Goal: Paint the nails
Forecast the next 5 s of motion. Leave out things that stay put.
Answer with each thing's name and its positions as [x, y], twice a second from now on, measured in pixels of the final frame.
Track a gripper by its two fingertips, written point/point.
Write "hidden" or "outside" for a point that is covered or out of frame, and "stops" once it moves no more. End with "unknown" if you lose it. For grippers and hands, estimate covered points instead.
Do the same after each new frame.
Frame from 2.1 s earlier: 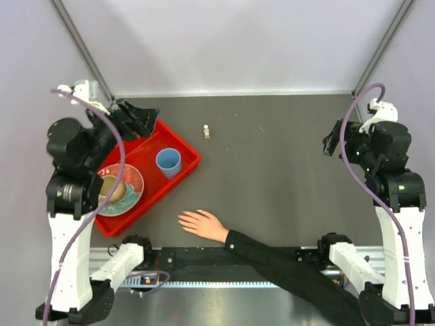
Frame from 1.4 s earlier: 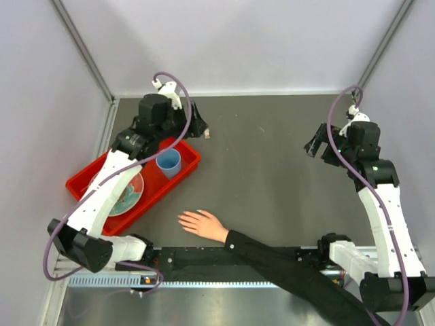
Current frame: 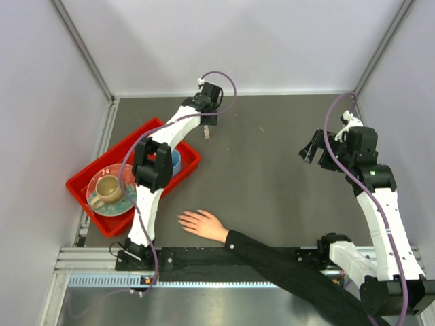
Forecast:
beige nail polish bottle: [207, 134] [207, 134] [207, 135] [211, 141] [228, 157] [230, 186] [227, 190] [226, 193] [227, 194] [227, 189] [228, 175]
white cap with brush: [206, 128] [206, 128] hidden hidden [221, 151] [224, 179] [223, 183] [223, 187] [224, 188] [224, 182] [226, 168]
robot's left gripper: [200, 123]/[209, 123] [200, 128]/[207, 128] [201, 129]/[206, 129] [210, 135]/[212, 135] [222, 151]/[224, 152] [226, 178]/[227, 180] [225, 182]/[225, 184] [225, 185]/[225, 187] [225, 186]/[226, 188] [223, 183]/[225, 186] [207, 165]/[212, 172]
robot's right gripper: [301, 153]/[324, 159] [301, 153]/[324, 159] [301, 153]/[323, 159] [283, 159]/[304, 158] [249, 181]/[254, 165] [234, 193]/[233, 181] [228, 199]/[227, 192] [226, 204]/[224, 197] [225, 203]/[223, 197] [222, 199]/[221, 194] [226, 179]/[227, 174]

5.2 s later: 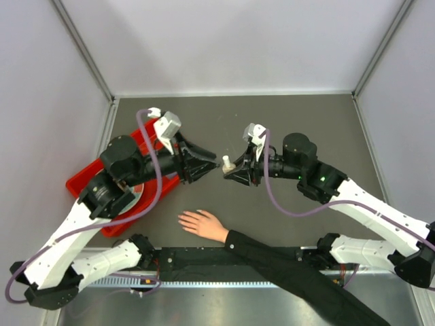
beige nail polish bottle: [229, 168] [240, 173] [247, 180] [246, 178] [243, 168] hidden [239, 164] [241, 176] [240, 178] hidden [243, 146]
white cap with brush: [226, 161] [238, 163] [246, 170] [245, 168] [243, 156] [238, 140] [237, 151] [239, 166] [239, 167] [235, 146] [237, 136]
robot's left gripper: [217, 155]/[221, 161] [236, 155]/[237, 164] [244, 159]/[245, 168] [246, 164]/[247, 168] [246, 154]/[247, 156] [239, 134]/[242, 135] [230, 142]/[237, 151] [240, 159]/[241, 168] [241, 166]/[241, 171] [239, 144]/[239, 145] [221, 132]/[231, 136]
robot's right gripper: [224, 175]/[226, 170] [233, 180]/[233, 175] [243, 188]/[242, 183] [240, 185]/[238, 180] [237, 172]/[237, 167] [234, 148]/[238, 145] [234, 162]/[236, 158] [236, 186]/[235, 181] [234, 185]/[233, 180] [229, 159]/[231, 155] [232, 148]/[235, 144]

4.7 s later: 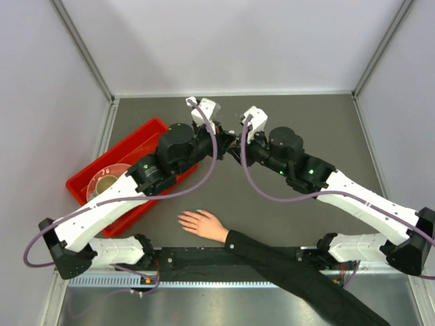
beige nail polish bottle: hidden [242, 150] [239, 170] [236, 174] [235, 169] [231, 153] [235, 150] [235, 173] [235, 175] [234, 169] [234, 163]
white cap with brush: [232, 134] [240, 142] [236, 160] [235, 163] [234, 159] [230, 144] [233, 142] [232, 164] [232, 165] [232, 159] [231, 154]
robot's left gripper: [232, 134]/[232, 135] [204, 130]/[214, 136] [234, 159]/[235, 166] [236, 160]/[236, 165] [239, 158]/[239, 158] [227, 136]/[228, 136] [209, 126]/[226, 134] [229, 153]/[233, 162] [232, 156]/[234, 164] [234, 153]/[234, 153] [228, 133]/[231, 134]
robot's right gripper: [228, 147]/[232, 143] [238, 155]/[240, 151] [235, 180]/[234, 176] [232, 180]/[231, 176] [231, 177]/[230, 173] [224, 152]/[228, 149] [231, 155]/[234, 151] [230, 181]/[230, 177] [230, 182]/[229, 178] [227, 172]/[228, 168] [227, 151]/[231, 148]

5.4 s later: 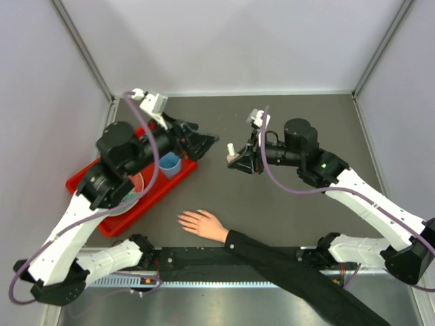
beige nail polish bottle: [233, 158] [235, 171] [235, 172] [233, 159] [234, 142] [234, 156] [234, 165] [232, 163] [231, 153] [233, 163] [234, 174]
white cap with brush: [231, 149] [233, 160] [233, 162] [232, 150] hidden [232, 149] [232, 154] [230, 151] [228, 141] [230, 153] [231, 166]
robot's left gripper: [200, 126]/[219, 135] [232, 150]/[235, 159] [235, 158]/[235, 164] [233, 145]/[234, 147] [228, 127]/[231, 127] [214, 127]/[228, 136] [237, 154]/[239, 159] [236, 155]/[237, 157] [231, 139]/[234, 140] [219, 130]/[233, 135] [224, 145]/[230, 151]
robot's right gripper: [229, 164]/[230, 160] [231, 180]/[230, 176] [230, 181]/[228, 177] [227, 168]/[228, 164] [228, 144]/[231, 141] [230, 160]/[232, 157] [229, 173]/[229, 169] [228, 173]/[228, 169] [224, 156]/[227, 152] [227, 160]/[230, 156] [231, 183]/[232, 178]

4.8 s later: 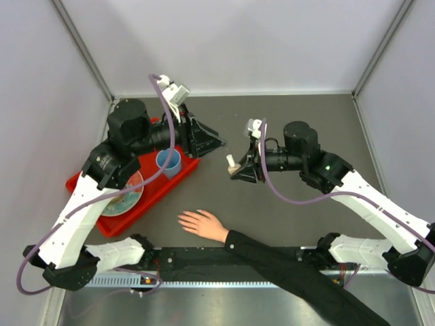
beige nail polish bottle: [235, 169] [234, 176] [234, 177] [234, 173] [235, 163] [234, 156] [237, 157] [252, 154] [267, 134] [274, 116] [275, 109]
white cap with brush: [230, 160] [231, 167] [231, 169] [230, 165] [230, 156] [228, 149] [221, 143] [205, 151] [194, 170] [190, 191] [184, 203]
robot's left gripper: [219, 134]/[226, 141] [227, 156]/[233, 163] [230, 165]/[235, 171] [230, 165]/[231, 167] [227, 153]/[230, 154] [222, 145]/[225, 146] [219, 142]/[222, 143] [193, 146]/[196, 146] [185, 163]/[188, 163] [186, 185]/[189, 185] [179, 200]/[182, 199]
robot's right gripper: [231, 175]/[232, 171] [230, 182]/[231, 178] [231, 183]/[231, 179] [231, 181]/[232, 176] [231, 167]/[232, 163] [230, 159]/[233, 155] [233, 161]/[236, 157] [244, 166]/[247, 162] [264, 137]/[269, 133] [270, 116]/[275, 113] [267, 113]/[272, 110]

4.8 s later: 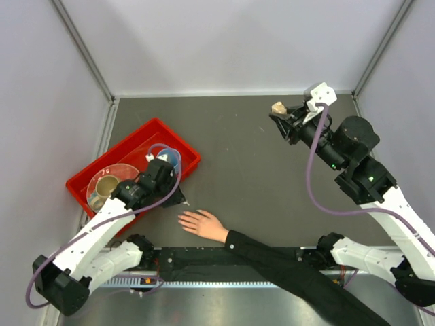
beige nail polish bottle: [279, 109] [270, 110] [269, 110] stops
white cap with brush: [186, 203] [180, 204] [179, 209] stops
robot's left gripper: [181, 200]/[183, 200] [176, 203]/[179, 202] [175, 208]/[178, 207] stops
robot's right gripper: [272, 112]/[277, 108] [265, 113]/[269, 110] [263, 113]/[268, 110] stops

